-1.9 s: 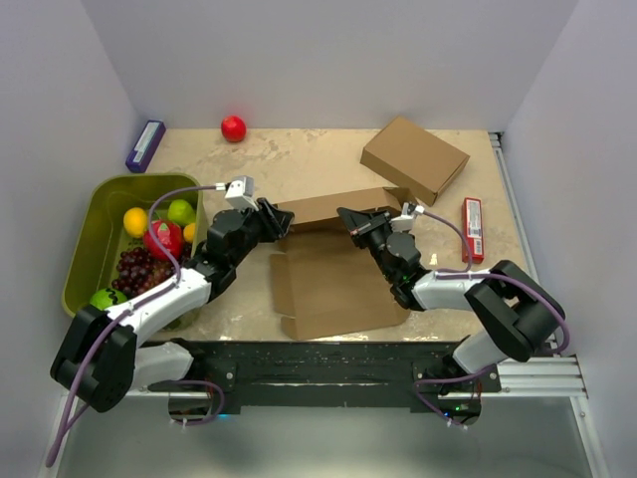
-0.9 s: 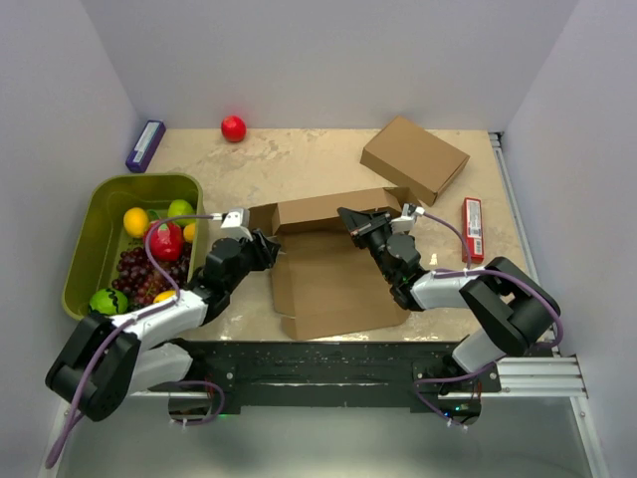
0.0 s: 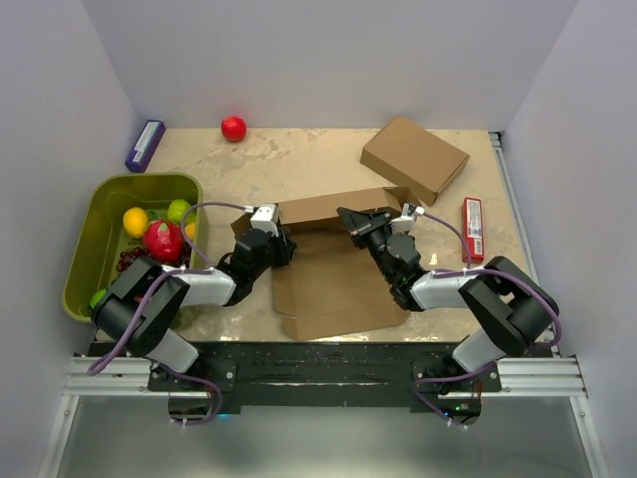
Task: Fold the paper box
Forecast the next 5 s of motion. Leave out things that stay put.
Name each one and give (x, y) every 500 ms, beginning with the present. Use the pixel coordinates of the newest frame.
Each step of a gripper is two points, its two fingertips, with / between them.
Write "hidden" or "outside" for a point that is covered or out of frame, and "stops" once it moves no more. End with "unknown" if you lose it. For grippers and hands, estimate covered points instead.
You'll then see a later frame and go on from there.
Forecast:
robot's left gripper: (287, 242)/(295, 243) (286, 243)/(298, 245) (281, 271)/(290, 272) (281, 273)/(289, 274) (276, 260)/(297, 263) (253, 229)/(281, 233) (225, 225)/(256, 229) (242, 233)/(257, 237) (250, 245)/(252, 245) (255, 245)/(255, 245) (262, 247)/(263, 247)

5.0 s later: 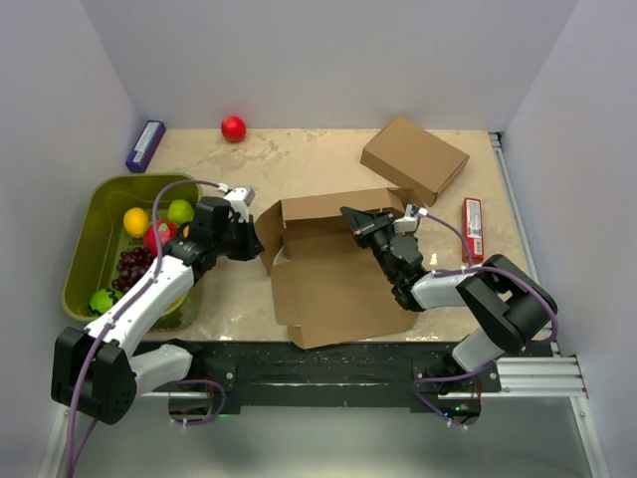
robot's left gripper: (262, 247)/(263, 247) (275, 252)/(275, 252) (284, 252)/(284, 252) (281, 248)/(300, 253) (272, 235)/(298, 250) (244, 229)/(274, 235) (265, 231)/(291, 243) (275, 225)/(296, 237) (281, 224)/(296, 233) stops

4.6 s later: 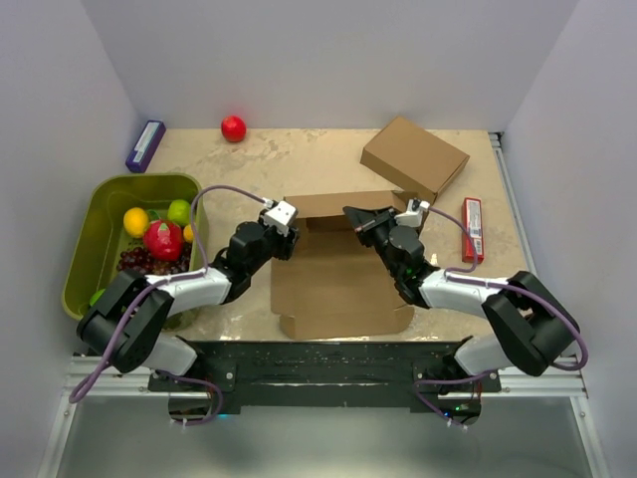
unfolded brown cardboard box: (343, 257) (343, 257) (344, 259) (336, 258) (322, 262) (317, 265) (317, 265) (315, 264) (311, 262) stops
robot's left gripper: (282, 224)/(297, 233) (285, 227)/(298, 236) (287, 228)/(295, 232) (289, 219)/(294, 221) (269, 223)/(273, 224) (265, 225)/(268, 226) (265, 225)/(268, 226) (261, 222)/(264, 223) (257, 218)/(259, 218) (255, 218)/(257, 218) (250, 215)/(267, 216)
robot's right gripper: (345, 209)/(345, 209) (345, 208)/(345, 208) (345, 208)/(346, 210) (346, 203)/(365, 213) (376, 216)/(411, 215) (386, 237)/(418, 237) (388, 236)/(406, 236) (396, 235)/(396, 235) stops

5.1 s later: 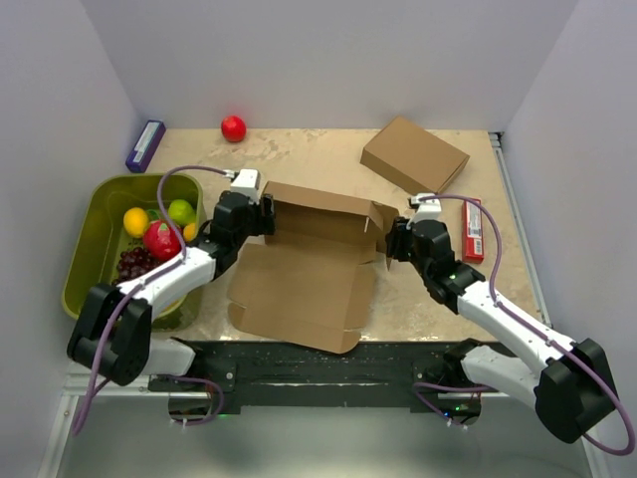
robot's left gripper: (248, 211)/(273, 214) (246, 210)/(278, 215) (246, 184)/(272, 190) (252, 185)/(270, 190) (259, 196)/(271, 198) (261, 201)/(269, 203) stops
robot's right gripper: (388, 236)/(401, 235) (386, 229)/(415, 227) (362, 207)/(387, 208) (353, 221)/(373, 225) (353, 219)/(371, 224) (357, 221)/(372, 227) (354, 218)/(363, 224) (351, 215)/(354, 219) (352, 215)/(354, 217) (368, 212)/(383, 216) (325, 266)/(340, 262)

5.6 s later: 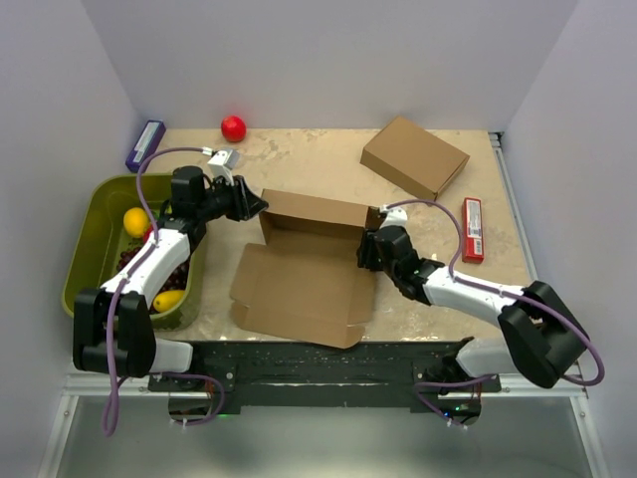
robot's right gripper: (359, 251)/(373, 251) (371, 241)/(384, 242) (366, 240)/(371, 240) (353, 244)/(358, 244) (346, 240)/(354, 240) (342, 252)/(359, 249) (358, 283)/(364, 281) (358, 285)/(365, 285) (356, 268)/(380, 267) (377, 236)/(403, 238) (389, 217)/(418, 220)

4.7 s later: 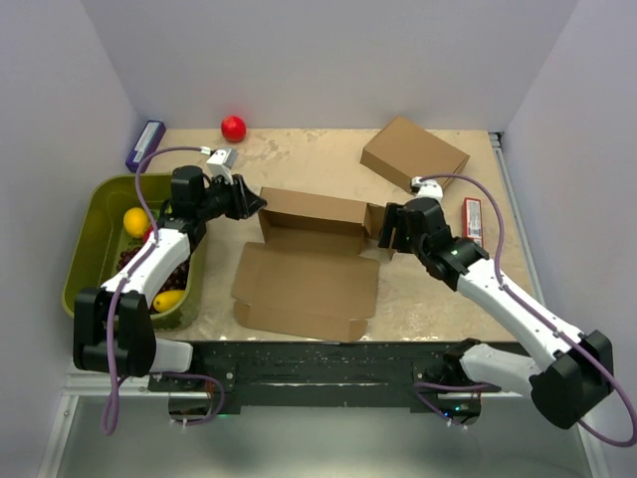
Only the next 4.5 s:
robot's right gripper: (382, 232)/(409, 234) (390, 224)/(415, 226) (386, 237)/(401, 238) (390, 244)/(390, 244) (384, 243)/(385, 243) (373, 247)/(373, 247) (356, 246)/(357, 246) (337, 236)/(359, 236) (376, 201)/(404, 204) (376, 232)/(398, 235)

